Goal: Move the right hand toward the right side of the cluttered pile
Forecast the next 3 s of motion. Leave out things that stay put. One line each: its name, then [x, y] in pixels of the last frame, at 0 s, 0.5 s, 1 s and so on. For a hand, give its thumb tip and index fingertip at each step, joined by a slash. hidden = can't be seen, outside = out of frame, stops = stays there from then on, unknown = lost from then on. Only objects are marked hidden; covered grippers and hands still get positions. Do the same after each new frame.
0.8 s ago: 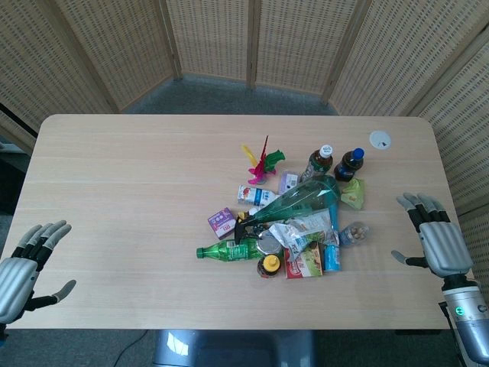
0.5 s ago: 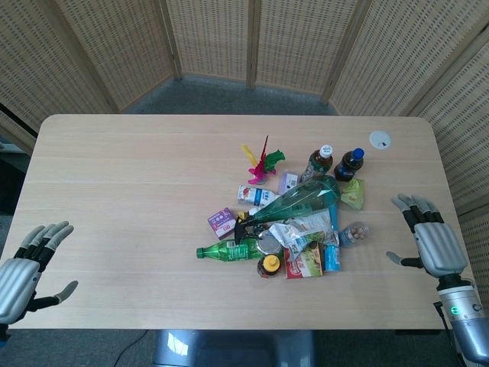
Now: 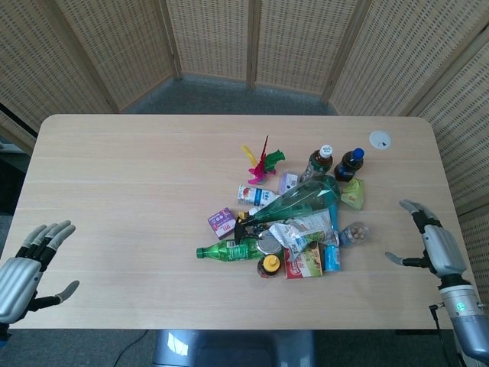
clear plastic bottle with blue label: [353, 234] [353, 234] [353, 234] [353, 234] [355, 234] [360, 227] [366, 219]
left robot hand: [78, 281]/[74, 226] [78, 282]/[75, 227] [77, 283]/[73, 227] [70, 283]/[65, 227] [64, 282]/[57, 226] [62, 282]/[55, 227] [66, 284]/[59, 228]
right robot hand: [385, 254]/[400, 202] [377, 255]/[394, 208] [366, 255]/[384, 212] [350, 252]/[365, 211] [345, 244]/[361, 207] [353, 238]/[367, 212] [361, 232]/[371, 203]

